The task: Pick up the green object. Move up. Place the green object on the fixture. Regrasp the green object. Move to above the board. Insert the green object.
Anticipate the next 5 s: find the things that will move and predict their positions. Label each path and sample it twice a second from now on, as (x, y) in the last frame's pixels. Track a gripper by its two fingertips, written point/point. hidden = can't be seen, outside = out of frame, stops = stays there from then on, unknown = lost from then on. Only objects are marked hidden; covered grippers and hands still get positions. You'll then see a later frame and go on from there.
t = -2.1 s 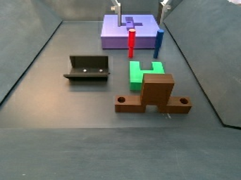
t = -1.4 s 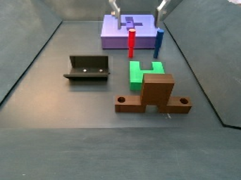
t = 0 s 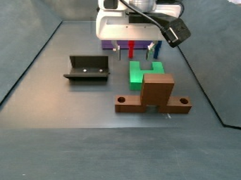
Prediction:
green U-shaped block: (147, 76) (147, 75) (147, 75) (148, 75) (148, 74) (148, 73) (148, 72) (143, 65) (138, 57) (127, 50) (119, 37)
gripper: (119, 58)/(145, 59) (119, 65)/(145, 66) (120, 69)/(146, 69) (128, 69)/(139, 70) (127, 68)/(138, 68) (126, 67)/(137, 67) (127, 65)/(138, 66) (127, 52)/(140, 52) (120, 48)/(132, 48) (108, 41)/(120, 42) (96, 23)/(110, 23)

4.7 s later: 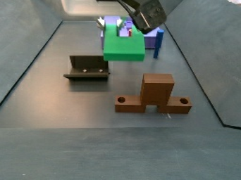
green U-shaped block: (124, 43) (116, 33) (103, 39) (91, 47) (91, 55) (87, 60) (87, 61) (88, 60) stops
gripper: (103, 34)/(116, 35) (93, 23)/(107, 23) (86, 23)/(100, 23) (74, 33)/(87, 36) (73, 43)/(86, 45) (68, 46)/(81, 47) (69, 47)/(81, 48) (61, 44)/(88, 47) (54, 30)/(83, 33) (49, 24)/(79, 25) (47, 23)/(78, 23)

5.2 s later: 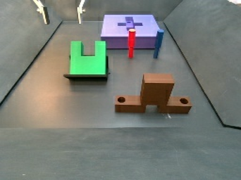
gripper: (47, 22)/(78, 23) (46, 21)/(79, 23) (44, 21)/(78, 23) (44, 24)/(78, 27) (43, 26)/(76, 29) (44, 28)/(76, 31) (44, 28)/(76, 31) (43, 28)/(75, 30) (48, 31)/(77, 33) (52, 36)/(81, 37) (56, 42)/(84, 43)

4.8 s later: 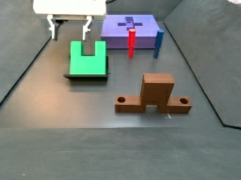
green U-shaped block: (88, 58) (88, 58) (88, 58) (88, 58) (88, 58) (89, 58) (89, 58) (88, 58) (88, 57) (88, 57) (80, 25)
gripper: (55, 39)/(83, 41) (58, 47)/(85, 48) (59, 51)/(86, 52) (60, 52)/(86, 52) (61, 54)/(88, 54) (62, 54)/(89, 54) (62, 55)/(89, 55) (71, 55)/(83, 55) (69, 54)/(81, 53) (70, 54)/(82, 54) (61, 28)/(75, 27)

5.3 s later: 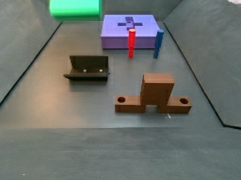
green U-shaped block: (75, 2) hidden hidden hidden hidden hidden hidden (128, 2) (129, 6) (130, 10) (130, 11)
gripper: outside outside outside outside outside outside outside outside outside (114, 6)/(124, 6) (115, 7)/(124, 7)

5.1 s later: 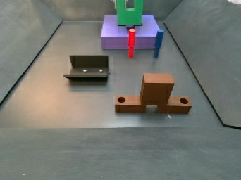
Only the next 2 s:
green U-shaped block: (130, 11) (131, 12) (131, 14) (131, 17) (130, 20)
gripper: (115, 7)/(124, 7) (115, 8)/(125, 8) (116, 9)/(125, 8) (116, 9)/(125, 9) (116, 18)/(124, 18)

